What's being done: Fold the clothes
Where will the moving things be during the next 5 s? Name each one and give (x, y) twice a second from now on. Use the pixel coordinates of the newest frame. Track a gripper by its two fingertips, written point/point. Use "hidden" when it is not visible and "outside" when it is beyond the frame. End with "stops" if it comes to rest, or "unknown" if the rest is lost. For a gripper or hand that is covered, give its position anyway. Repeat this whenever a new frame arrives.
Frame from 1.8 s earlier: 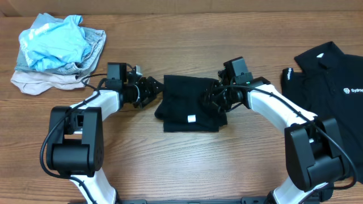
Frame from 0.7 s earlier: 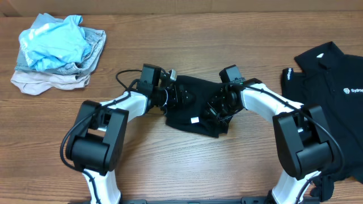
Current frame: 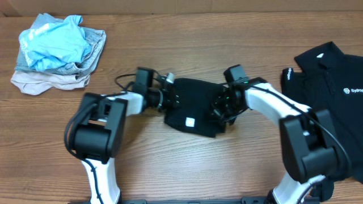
folded black shirt with white tag: (197, 107) (141, 34) (87, 27) (45, 24) (45, 42) (44, 50) hidden hidden hidden (44, 50) (44, 50)
robot's left gripper: (187, 102)/(188, 102) (127, 25)/(127, 24) (36, 33)/(37, 31) (35, 12)/(36, 10) (43, 69)/(51, 46) (3, 61)/(19, 38) (48, 26)/(79, 24) (109, 50)/(146, 70) stops
robot's right gripper: (205, 117)/(209, 120) (219, 101)/(224, 106) (221, 100)/(226, 105) (222, 102)/(228, 107) (222, 103)/(228, 108) (221, 98)/(227, 102) (227, 91)/(234, 94) (253, 87)/(284, 81) (254, 97)/(286, 91) (259, 79)/(293, 72) (264, 110)/(294, 107)

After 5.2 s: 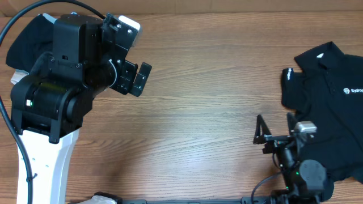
robot's left gripper: (110, 49)/(147, 67) (110, 49)/(147, 67) (110, 49)/(147, 67) (99, 51)/(137, 68) (60, 56)/(105, 62) (64, 93)/(104, 90) (75, 116)/(111, 112) (88, 122)/(120, 118) stops

